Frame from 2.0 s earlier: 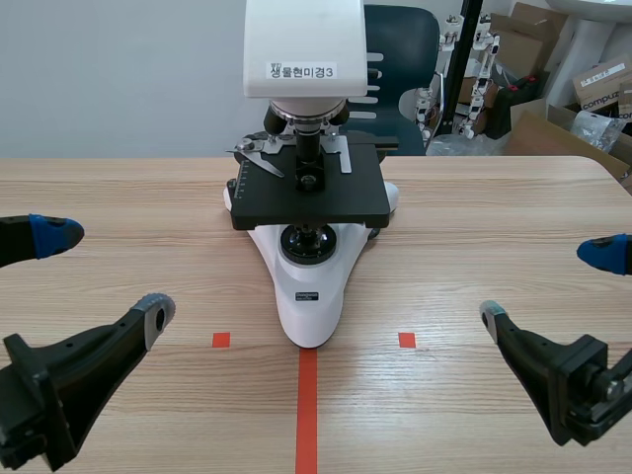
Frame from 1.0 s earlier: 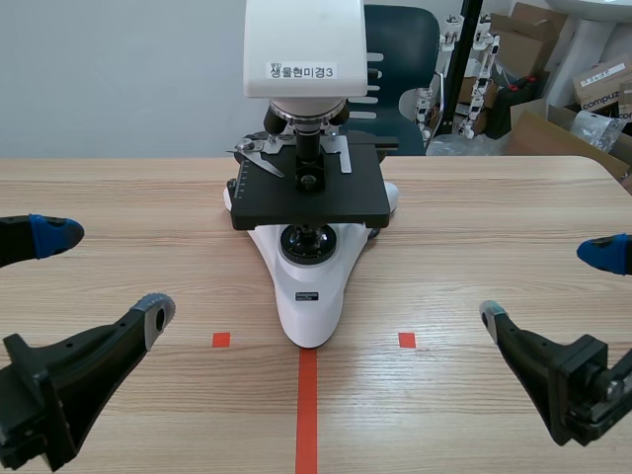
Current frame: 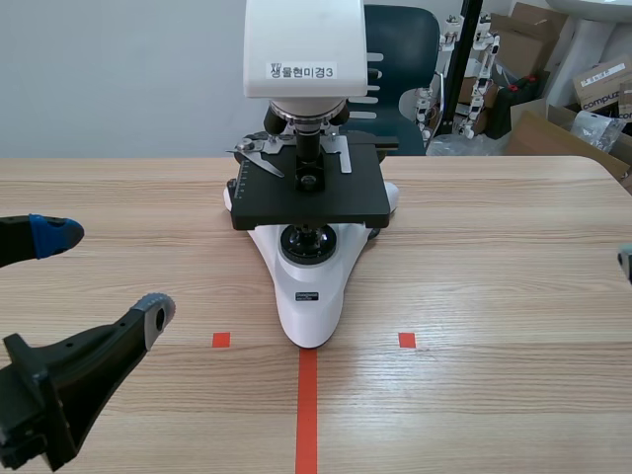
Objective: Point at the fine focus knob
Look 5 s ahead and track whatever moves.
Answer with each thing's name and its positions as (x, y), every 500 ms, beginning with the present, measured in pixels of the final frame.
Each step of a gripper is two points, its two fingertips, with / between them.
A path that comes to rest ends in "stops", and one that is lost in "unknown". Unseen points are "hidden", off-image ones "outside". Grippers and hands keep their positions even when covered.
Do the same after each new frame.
robot's right gripper: outside outside outside (552, 147)/(567, 137) (480, 134)/(485, 131) (442, 140)/(443, 140) (442, 150)/(442, 150) stops

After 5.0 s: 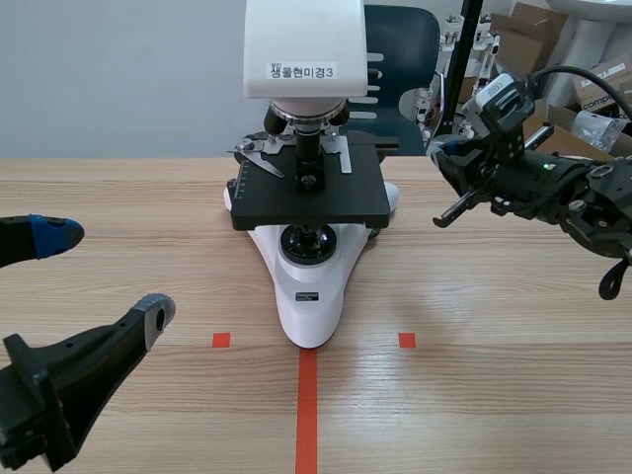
robot's right gripper: (442, 150)/(442, 150) (442, 150)/(442, 150) (442, 150)/(442, 150) (442, 150)/(442, 150) (447, 152)/(483, 129) (544, 174)/(612, 138) (542, 224)/(622, 174) (479, 294)/(567, 231) (484, 305)/(589, 248) (495, 292)/(594, 233) (495, 292)/(594, 234)

